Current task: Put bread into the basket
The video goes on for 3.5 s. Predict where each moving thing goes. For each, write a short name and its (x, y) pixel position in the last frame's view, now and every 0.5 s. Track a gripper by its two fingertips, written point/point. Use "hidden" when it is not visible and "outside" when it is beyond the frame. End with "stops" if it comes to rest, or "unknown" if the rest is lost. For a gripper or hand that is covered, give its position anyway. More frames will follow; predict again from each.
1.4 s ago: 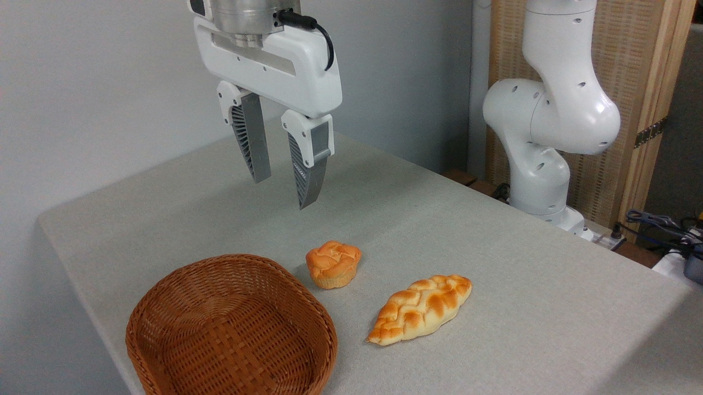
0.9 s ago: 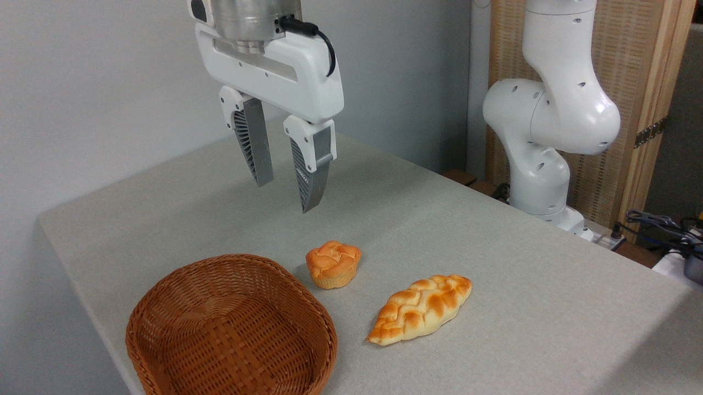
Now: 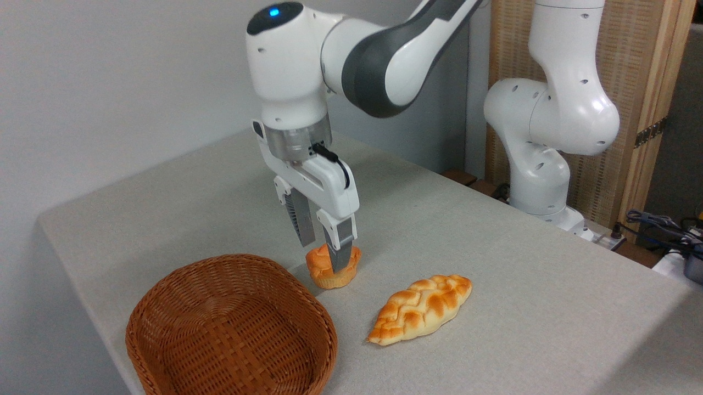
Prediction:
small round bread roll: (333, 264) (333, 263) (334, 266) (305, 240) (257, 263) (228, 294) (226, 311) (230, 326)
robot gripper: (308, 244)/(339, 270) (314, 252)/(344, 278) (321, 258)/(337, 272) (291, 230)/(306, 245) (243, 253)/(256, 269) (215, 286)/(227, 301) (216, 266)/(235, 288) (221, 230)/(249, 263)

